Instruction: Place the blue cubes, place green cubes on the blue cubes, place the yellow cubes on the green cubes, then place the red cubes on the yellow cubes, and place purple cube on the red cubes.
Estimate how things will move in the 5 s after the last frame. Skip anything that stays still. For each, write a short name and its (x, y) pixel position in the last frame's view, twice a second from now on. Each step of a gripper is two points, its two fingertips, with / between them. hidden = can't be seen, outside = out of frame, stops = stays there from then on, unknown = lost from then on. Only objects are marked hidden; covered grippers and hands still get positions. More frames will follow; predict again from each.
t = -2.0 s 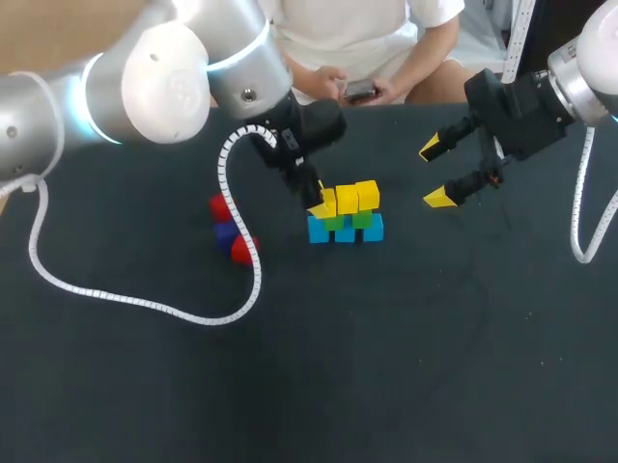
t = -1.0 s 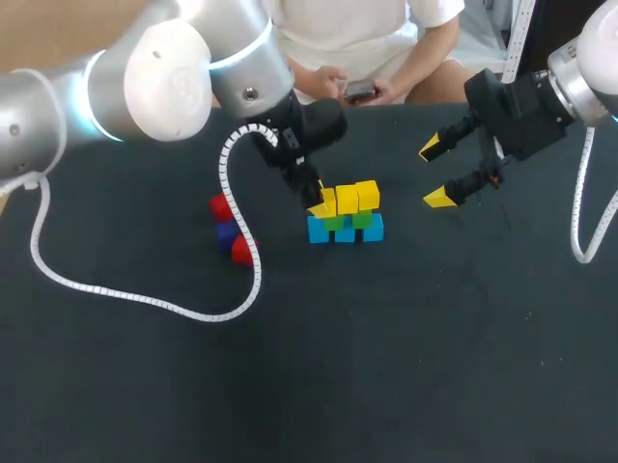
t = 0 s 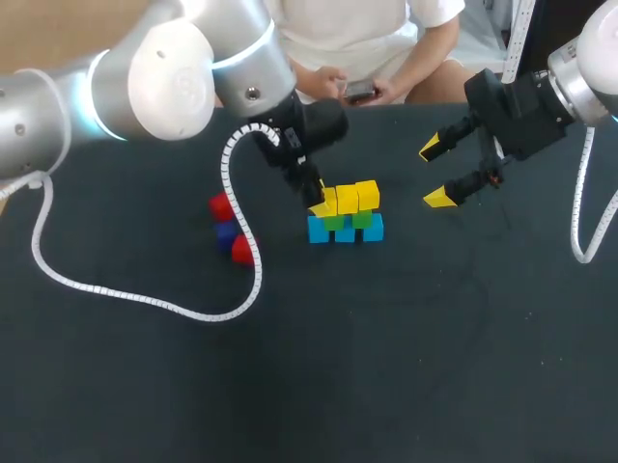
robot's left gripper: (322, 198)/(323, 210) (322, 197)/(324, 209) (322, 195)/(325, 214) (322, 177)/(328, 214) (308, 166)/(312, 208) (289, 167)/(291, 213) (261, 178)/(267, 225) (235, 180)/(251, 220) (235, 170)/(251, 208) (234, 167)/(252, 203) (198, 178)/(222, 212)

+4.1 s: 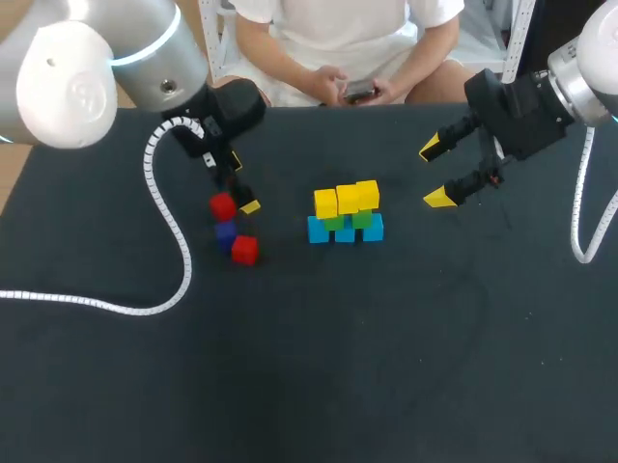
robot's left gripper: (235, 169)/(251, 207) (227, 171)/(247, 207) (196, 179)/(221, 212) (204, 189)/(228, 222) (207, 189)/(234, 221) (204, 191)/(230, 224) (207, 191)/(233, 224) (214, 198)/(227, 214) (219, 207)/(219, 207) (212, 196)/(227, 215) (210, 186)/(236, 218)

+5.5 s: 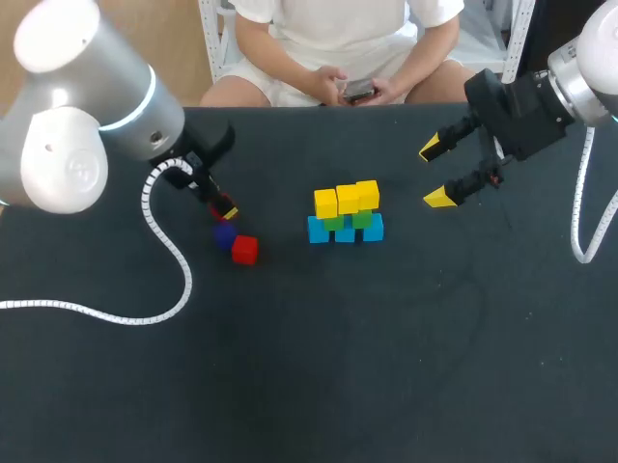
red cube: (222, 207) (226, 209) (224, 206) (225, 200) (235, 192) (247, 190) (263, 163) (282, 159) (301, 160) (305, 159) (313, 162)
robot's left gripper: (213, 191)/(230, 213) (218, 200)/(229, 213) (217, 199)/(225, 210) (218, 191)/(226, 203) (231, 178)/(237, 191) (237, 178)/(243, 193) (257, 149)/(261, 165) (278, 147)/(282, 161) (299, 146)/(302, 161) (302, 144)/(304, 160) (306, 145)/(308, 161)

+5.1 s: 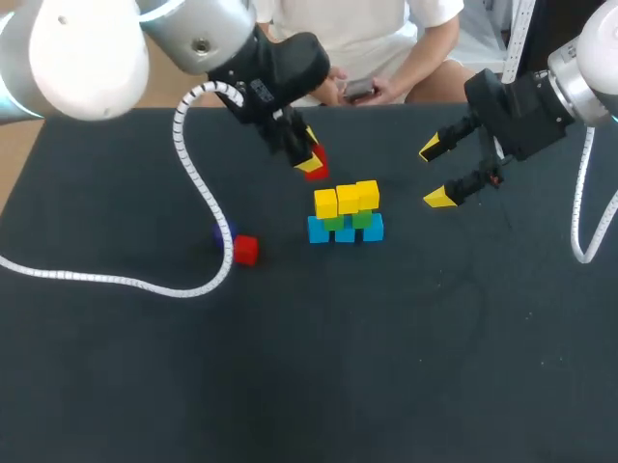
red cube: (315, 163) (326, 174) (337, 184) (349, 195) (347, 200) (347, 199) (344, 195) (343, 193) (342, 192) stops
robot's left gripper: (312, 148)/(314, 164) (341, 166)/(343, 183) (347, 181)/(349, 197) (345, 182)/(348, 197) (345, 191)/(348, 206) (343, 186)/(346, 201) (340, 183)/(343, 197) (340, 182)/(343, 196) (338, 179)/(341, 193) stops

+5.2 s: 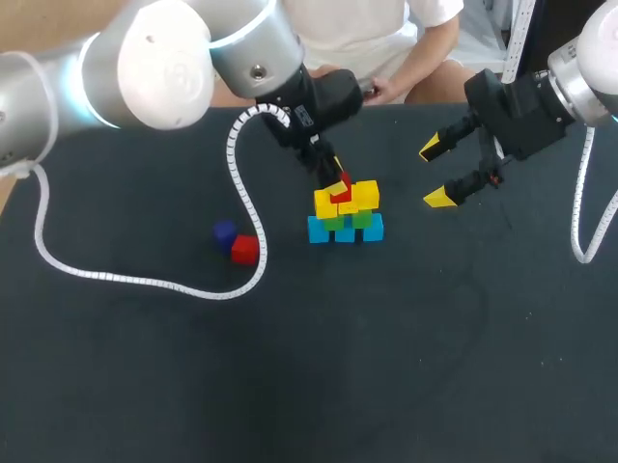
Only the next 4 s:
robot's left gripper: (337, 175)/(340, 189) (335, 175)/(338, 188) (336, 175)/(339, 188) (335, 175)/(338, 188) (335, 174)/(338, 188) (334, 159)/(341, 195) (332, 149)/(342, 189) (313, 148)/(325, 192) (302, 160)/(311, 207)

